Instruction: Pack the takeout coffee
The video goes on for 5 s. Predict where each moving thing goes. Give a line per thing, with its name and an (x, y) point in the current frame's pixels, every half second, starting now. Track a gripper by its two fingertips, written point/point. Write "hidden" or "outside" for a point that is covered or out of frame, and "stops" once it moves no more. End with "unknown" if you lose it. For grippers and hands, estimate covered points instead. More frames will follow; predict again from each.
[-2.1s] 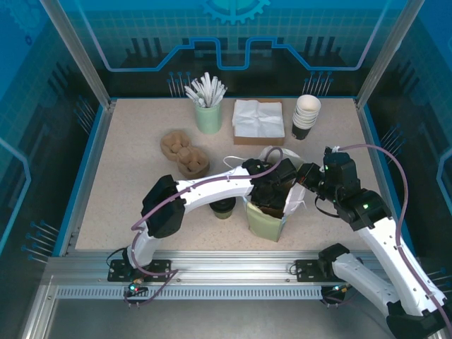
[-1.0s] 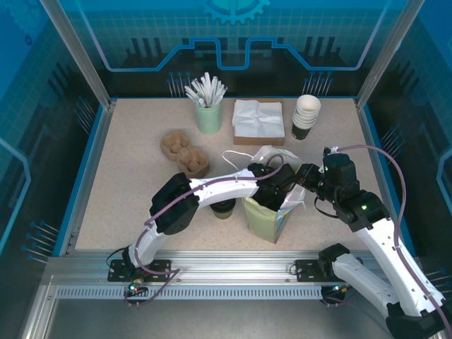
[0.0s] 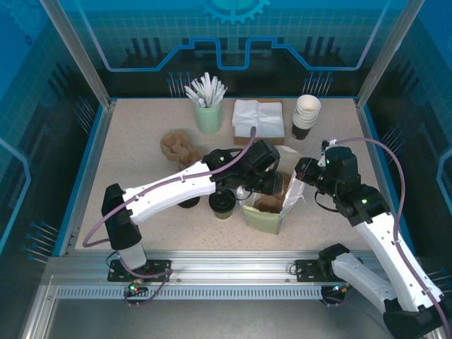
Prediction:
green paper bag with white handles: (270, 191) (279, 196) (279, 192) (279, 182) (280, 176) stops
robot's left gripper: (269, 185)/(278, 186) (252, 166)/(261, 169) (233, 160)/(243, 164) (228, 159)/(239, 161) (220, 164)/(232, 166) (203, 174)/(220, 179) (202, 191)/(224, 199) (206, 195)/(228, 204) (209, 194)/(230, 202) (212, 195)/(233, 203) (212, 196)/(232, 203)
robot's right gripper: (298, 163)/(299, 163) (298, 160)/(299, 160) (295, 162)/(295, 163) (299, 152)/(300, 153) (293, 139)/(303, 144) (299, 129)/(312, 130) (302, 137)/(315, 138) stops

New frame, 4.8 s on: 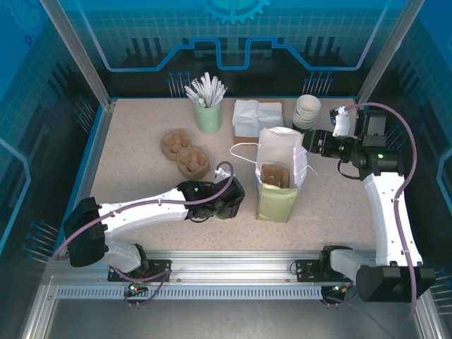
green paper bag with white handles: (280, 175) (280, 175) (280, 175) (280, 175) (280, 175) (280, 175) (279, 174) (275, 171) (272, 167) (268, 167) (263, 173)
brown pulp cup carrier: (275, 190) (275, 190) (275, 190) (275, 190) (275, 190) (275, 190) (274, 189) (273, 184) (271, 179) (268, 178) (263, 184)
green coffee cup with black lid: (222, 203) (222, 203) (222, 203) (222, 201) (219, 195) (216, 191) (215, 187) (214, 181) (213, 175) (217, 169) (229, 164)
robot's left gripper: (212, 196)/(232, 203) (212, 197)/(233, 204) (213, 198)/(233, 203) (214, 196)/(232, 202) (208, 186)/(227, 192) (201, 184)/(220, 191) (201, 182)/(220, 188) (203, 176)/(222, 183) (195, 168)/(214, 177) (193, 162)/(211, 174) (203, 155)/(221, 168)
robot's right gripper: (303, 138)/(315, 141) (305, 138)/(316, 141) (306, 139)/(318, 141) (303, 134)/(314, 136) (287, 119)/(296, 115) (277, 131)/(284, 123) (280, 134)/(284, 128) (277, 130)/(277, 130) (278, 125)/(278, 125) (276, 126)/(277, 126) (275, 131)/(276, 131)

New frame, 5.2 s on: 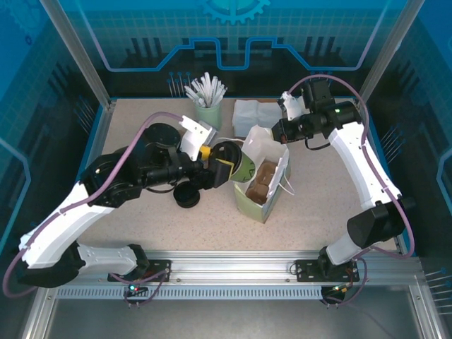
green paper bag with white handles: (261, 175) (257, 179) (254, 182) (248, 184) (240, 186) (233, 187) (233, 187) (232, 184) (232, 181) stops
brown pulp cup carrier: (261, 186) (257, 189) (254, 192) (248, 193) (240, 195) (232, 196) (232, 196) (232, 195) (232, 191) stops
green coffee cup with black lid: (234, 162) (242, 161) (251, 159) (252, 162) (248, 166) (244, 170) (243, 169) (242, 169) (240, 170) stops
robot's left gripper: (215, 153)/(232, 166) (227, 150)/(245, 162) (239, 153)/(256, 165) (235, 151)/(252, 163) (231, 162)/(248, 173) (232, 165)/(249, 176) (232, 164)/(249, 175) (230, 163)/(247, 173) (227, 162)/(245, 170) (229, 162)/(247, 169) (228, 165)/(246, 173)
robot's right gripper: (272, 136)/(273, 136) (265, 139)/(265, 139) (262, 141)/(262, 141) (260, 141)/(260, 141) (251, 145)/(252, 145) (250, 148)/(250, 148) (244, 150)/(244, 149) (244, 145)/(244, 145) (246, 142)/(246, 142) stops

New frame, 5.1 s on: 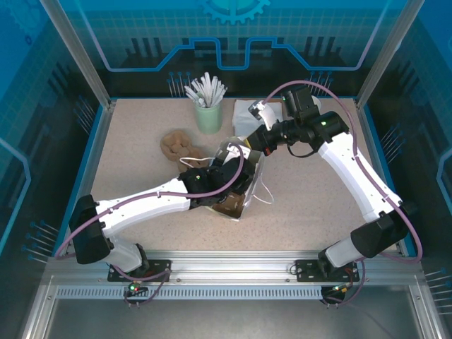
brown pulp cup carrier: (233, 190) (234, 186) (237, 182) (237, 181) (236, 182) (236, 182) (236, 181) (235, 181) (232, 182) stops
robot's left gripper: (227, 165)/(245, 173) (227, 164)/(245, 172) (229, 163)/(247, 171) (227, 163)/(245, 171) (225, 159)/(244, 166) (227, 158)/(246, 165) (228, 156)/(246, 162) (229, 156)/(247, 162) (224, 164)/(242, 170) stops

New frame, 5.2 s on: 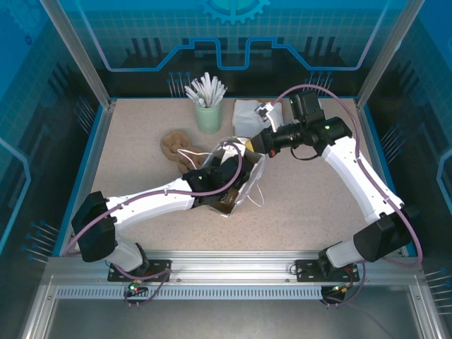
green paper bag with white handles: (230, 176) (231, 176) (231, 177) (229, 185) (233, 185) (238, 183) (241, 182) (241, 181) (241, 181) (244, 178) (244, 178)
brown pulp cup carrier: (230, 185) (230, 185) (230, 186) (228, 193) (232, 195) (236, 193) (238, 192) (238, 191) (239, 191) (242, 188) (243, 189)
green coffee cup with black lid: (236, 174) (236, 174) hidden hidden hidden (242, 178) (243, 178) (243, 177) (244, 177) (248, 174) (248, 174)
robot's left gripper: (226, 162)/(244, 168) (225, 160)/(244, 166) (224, 164)/(243, 169) (226, 175)/(244, 180) (232, 173)/(250, 177) (237, 170)/(254, 173) (239, 168)/(256, 172) (240, 167)/(257, 172) (239, 167)/(258, 171) (235, 165)/(260, 170) (233, 167)/(258, 169)
robot's right gripper: (247, 146)/(247, 145) (248, 145)/(248, 144) (249, 145)/(249, 145) (249, 156)/(249, 155) (254, 154)/(257, 153) (268, 144)/(277, 142) (281, 140)/(290, 141) (282, 148)/(290, 155) (278, 144)/(286, 153) (272, 145)/(281, 153) (270, 147)/(280, 155)

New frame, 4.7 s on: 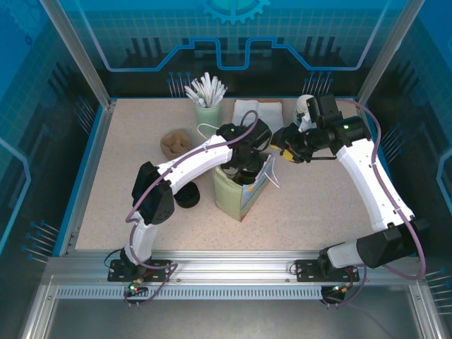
green paper bag with white handles: (244, 178) (244, 179) (246, 184) (249, 181) (252, 179) (254, 180) (254, 181) (255, 183) (254, 184) (249, 181) (243, 174)
green coffee cup with black lid: (248, 174) (249, 174) (250, 177) (252, 176) (253, 175) (252, 175) (250, 174) (249, 174) (246, 175) (243, 174) (238, 168)
robot's left gripper: (234, 167)/(259, 170) (234, 166)/(259, 168) (234, 167)/(260, 169) (235, 166)/(261, 168) (238, 162)/(265, 165) (247, 162)/(272, 162) (253, 141)/(276, 143) (227, 124)/(252, 122) (177, 112)/(202, 103) (167, 115)/(190, 105) (172, 98)/(190, 88)
robot's right gripper: (271, 146)/(280, 154) (268, 148)/(278, 156) (272, 151)/(276, 154) (279, 150)/(279, 151) (277, 149)/(277, 149) (278, 151)/(278, 151) (273, 152)/(273, 152) (271, 152)/(271, 152) (270, 153)/(270, 153) (264, 147)/(264, 147) (258, 140)/(258, 140)

